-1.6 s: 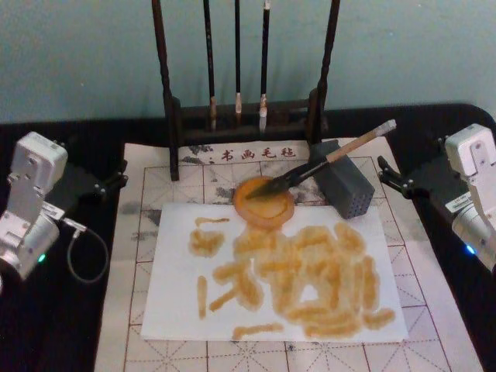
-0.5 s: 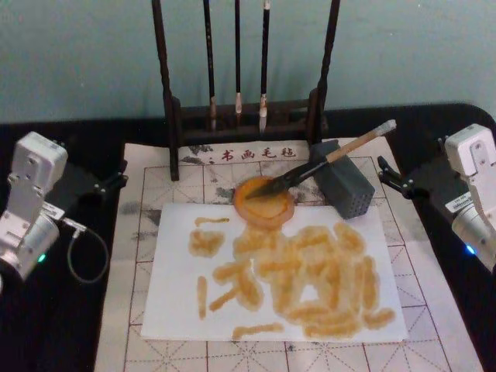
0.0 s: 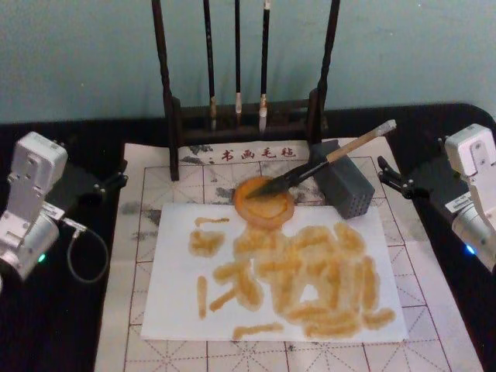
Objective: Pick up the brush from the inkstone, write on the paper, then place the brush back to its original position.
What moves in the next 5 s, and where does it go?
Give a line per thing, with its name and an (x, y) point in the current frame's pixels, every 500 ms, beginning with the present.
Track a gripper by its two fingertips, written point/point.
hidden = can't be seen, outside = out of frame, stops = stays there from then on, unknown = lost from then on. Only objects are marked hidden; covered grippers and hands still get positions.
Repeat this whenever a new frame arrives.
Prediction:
robot's right gripper: (382, 158)/(427, 133) (382, 158)/(427, 133) (381, 158)/(426, 138) (371, 152)/(409, 150) (368, 136)/(396, 151) (360, 126)/(383, 148) (349, 121)/(371, 145) (348, 117)/(369, 143) (349, 118)/(370, 144) (350, 119)/(368, 142) (355, 125)/(364, 137)

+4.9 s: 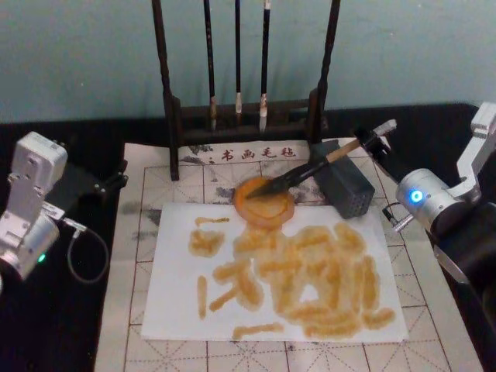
large calligraphy brush with wooden handle: (315, 166) (315, 161) (316, 156) (317, 151) (315, 142) (322, 135) (320, 133) (319, 130) (304, 140) (280, 158) (256, 175)
robot's right gripper: (354, 124)/(364, 137) (358, 129)/(362, 134) (358, 125)/(362, 130) (354, 110)/(358, 115) (347, 98)/(353, 101) (352, 88)/(358, 90) (352, 79)/(359, 81) (345, 74)/(353, 74) (317, 93)/(325, 90) (280, 114)/(287, 109) (262, 132)/(269, 125)

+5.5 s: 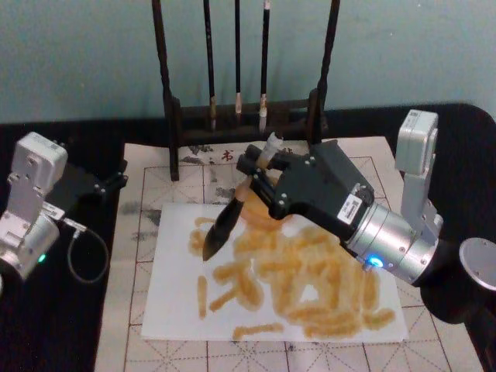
large calligraphy brush with wooden handle: (238, 200) (225, 211) (221, 212) (220, 213) (227, 212) (238, 208) (252, 194) (275, 166) (315, 138) (328, 138) (316, 144)
robot's right gripper: (243, 157)/(249, 150) (229, 166)/(235, 159) (220, 169)/(226, 162) (220, 172)/(227, 164) (228, 174)/(235, 166) (240, 171)/(247, 162) (250, 161)/(257, 153) (284, 122)/(292, 115) (342, 87)/(350, 85) (358, 88)/(365, 90) (345, 96)/(351, 100)

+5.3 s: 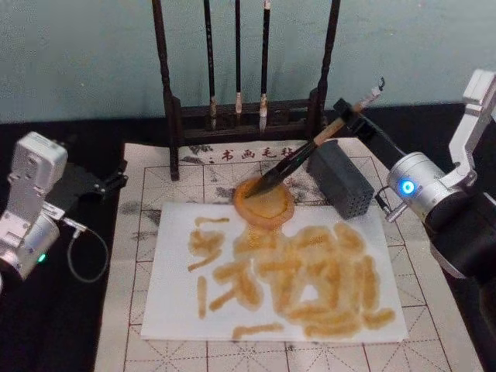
large calligraphy brush with wooden handle: (309, 147) (309, 151) (309, 154) (308, 156) (308, 158) (308, 159) (310, 161) (311, 163) stops
robot's right gripper: (342, 103)/(347, 106) (345, 109)/(350, 113) (344, 112)/(349, 116) (343, 116)/(348, 120) (344, 117)/(349, 121) (341, 115)/(349, 122) (335, 109)/(355, 127) (333, 108)/(357, 129) (337, 113)/(362, 135) (349, 121)/(372, 145) (359, 138)/(382, 163)

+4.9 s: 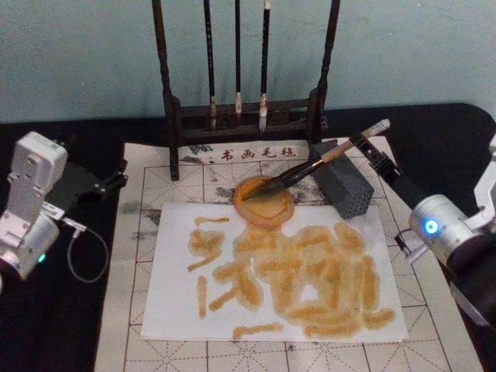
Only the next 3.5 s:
robot's right gripper: (358, 136)/(381, 161) (350, 155)/(383, 170) (330, 181)/(376, 172) (327, 189)/(374, 172) stops

